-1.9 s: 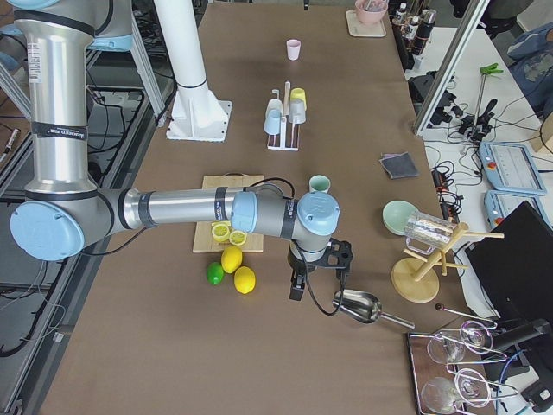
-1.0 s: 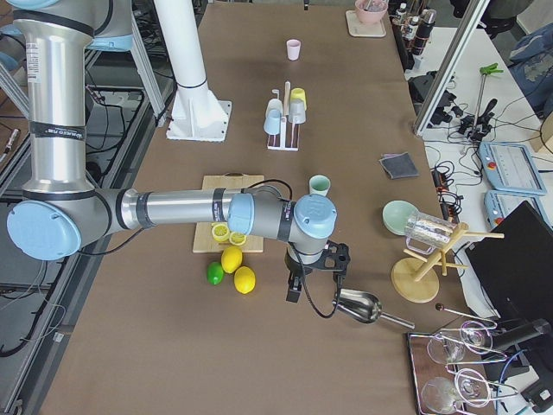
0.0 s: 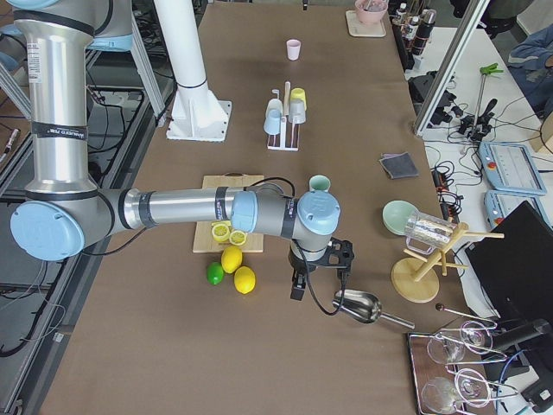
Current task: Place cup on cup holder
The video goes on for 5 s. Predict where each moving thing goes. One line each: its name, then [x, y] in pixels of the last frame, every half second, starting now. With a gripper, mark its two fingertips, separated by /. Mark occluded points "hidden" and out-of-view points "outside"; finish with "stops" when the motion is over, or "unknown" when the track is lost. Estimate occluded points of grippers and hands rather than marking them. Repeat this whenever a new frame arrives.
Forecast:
robot's left gripper: [303, 5]/[303, 13] [307, 5]/[308, 13] [322, 5]/[323, 14] [322, 7]/[322, 17] [317, 23]/[316, 33] [314, 37]/[310, 45] [308, 47]/[303, 54] [303, 52]/[299, 60] [297, 56]/[292, 63] stops
robot's right gripper: [301, 263]/[296, 293] [298, 267]/[292, 297] [301, 264]/[297, 294] [299, 263]/[295, 294] [310, 249]/[310, 278] [315, 219]/[323, 241] [315, 191]/[330, 207] [324, 175]/[344, 186] [321, 167]/[342, 175] [315, 170]/[336, 178] [310, 175]/[332, 182]

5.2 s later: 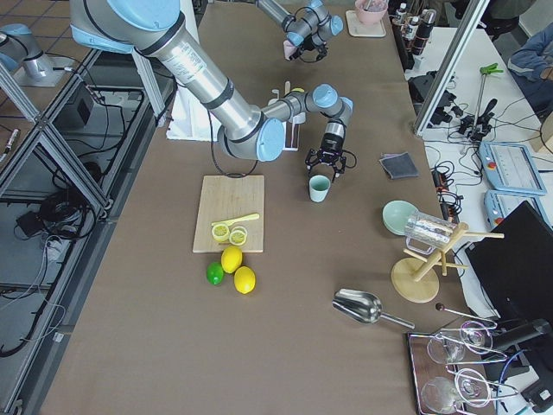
pink cup: [291, 49] [291, 49] [291, 49] [291, 49] [291, 48] [291, 45] [291, 41] [303, 29] [315, 17] [325, 18] [331, 20]
robot's left gripper: [295, 53]/[288, 60] [293, 53]/[286, 60] [292, 52]/[285, 60] [292, 52]/[285, 60] [292, 52]/[284, 60] [290, 54]/[284, 58] [290, 47]/[283, 51] [298, 35]/[292, 40] [312, 21]/[306, 26] [325, 23]/[318, 28] [337, 24]/[330, 30]
robot's right gripper: [310, 177]/[331, 183] [310, 181]/[332, 186] [312, 183]/[334, 188] [316, 180]/[338, 185] [314, 177]/[336, 182] [314, 179]/[337, 184] [314, 180]/[337, 186] [313, 176]/[335, 183] [315, 177]/[336, 187] [318, 177]/[337, 189] [320, 170]/[338, 183]

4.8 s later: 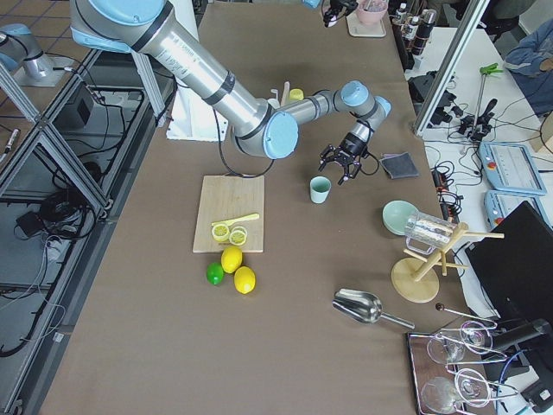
pink cup: [331, 19] [331, 21] [332, 23] [329, 22] [325, 21] [321, 21] [316, 28] [311, 35] [302, 44] [293, 51] [284, 58]
mint green cup: [320, 189] [320, 189] [320, 189] [320, 189] [320, 189] [320, 189] [319, 189] [318, 189] [317, 189] [320, 183] [322, 177]
robot's left gripper: [332, 23]/[325, 29] [336, 26]/[329, 32] [334, 29]/[326, 34] [337, 28]/[329, 32] [334, 26]/[324, 29] [330, 26]/[319, 28] [330, 29]/[319, 32] [321, 36]/[310, 39] [314, 45]/[303, 47] [305, 52]/[294, 53] [295, 60]/[284, 61]
robot's right gripper: [319, 172]/[337, 184] [322, 172]/[339, 185] [322, 176]/[339, 189] [319, 179]/[336, 191] [315, 183]/[331, 196] [312, 186]/[328, 199] [310, 188]/[326, 201] [308, 190]/[324, 202] [307, 190]/[322, 203] [311, 190]/[323, 200] [317, 185]/[329, 195]

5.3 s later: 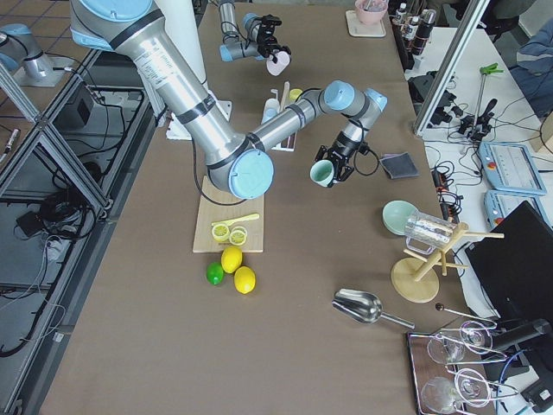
pink cup: [278, 62] [275, 70] [273, 77] [272, 80] [274, 80] [274, 82] [274, 83] [274, 84] hidden hidden [273, 94]
mint green cup: [323, 173] [324, 172] [325, 172] [329, 167] [334, 159] [340, 148] [343, 133] [344, 114] [333, 100] [316, 88] [309, 94]
robot's left gripper: [289, 64]/[277, 64] [281, 70]/[268, 70] [282, 78]/[269, 79] [284, 83]/[271, 85] [285, 81]/[272, 84] [285, 82]/[272, 85] [285, 84]/[272, 87] [285, 86]/[272, 89] [287, 85]/[274, 89] [289, 84]/[274, 91] [287, 80]/[269, 87]
robot's right gripper: [316, 176]/[328, 186] [316, 164]/[327, 178] [322, 165]/[334, 178] [325, 159]/[338, 171] [329, 148]/[344, 158] [335, 141]/[352, 148] [336, 126]/[354, 132] [339, 106]/[357, 112] [330, 84]/[346, 92] [312, 74]/[325, 84] [309, 86]/[320, 96]

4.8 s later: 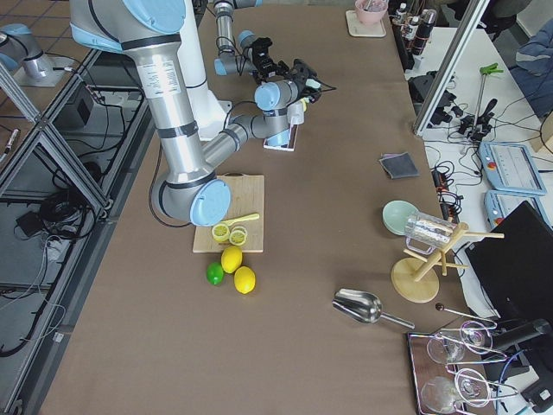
mint green cup: [309, 89] [309, 99] [306, 100] [303, 101] [301, 103] [300, 105] [299, 107] [299, 108] [298, 109] stops
robot's left gripper: [288, 82]/[270, 90] [287, 73]/[268, 80] [293, 66]/[274, 73] [310, 66]/[292, 74] [324, 66]/[308, 75] [329, 66]/[315, 76] [331, 57]/[318, 65] [331, 49]/[319, 56] [332, 47]/[321, 54] [332, 45]/[321, 53] [334, 38]/[324, 47]
robot's right gripper: [308, 79]/[320, 89] [309, 91]/[321, 101] [304, 94]/[315, 104] [302, 93]/[313, 102] [297, 92]/[309, 101] [295, 93]/[307, 102] [293, 94]/[306, 102] [296, 93]/[309, 101] [297, 95]/[310, 102] [292, 97]/[305, 104] [292, 99]/[305, 106]

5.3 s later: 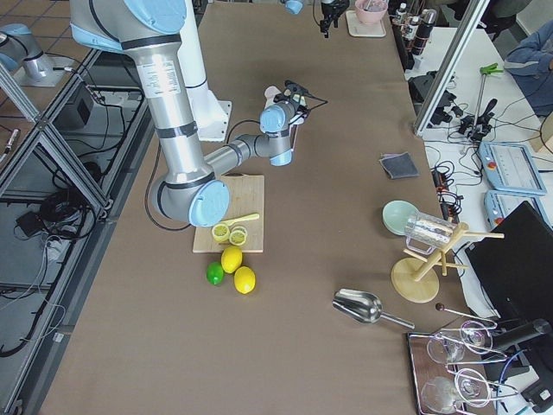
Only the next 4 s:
mint green cup: [296, 112] [296, 121] stops
robot's left gripper: [334, 29]/[326, 39] [333, 12]/[325, 23] outside/[313, 7] outside outside outside outside outside outside
robot's right gripper: [291, 98]/[306, 106] [289, 96]/[307, 106] [297, 97]/[316, 108] [315, 121]/[330, 139] [329, 169]/[338, 190] [309, 201]/[307, 225] [286, 258]/[282, 286] [277, 284]/[270, 315] [282, 282]/[275, 314]

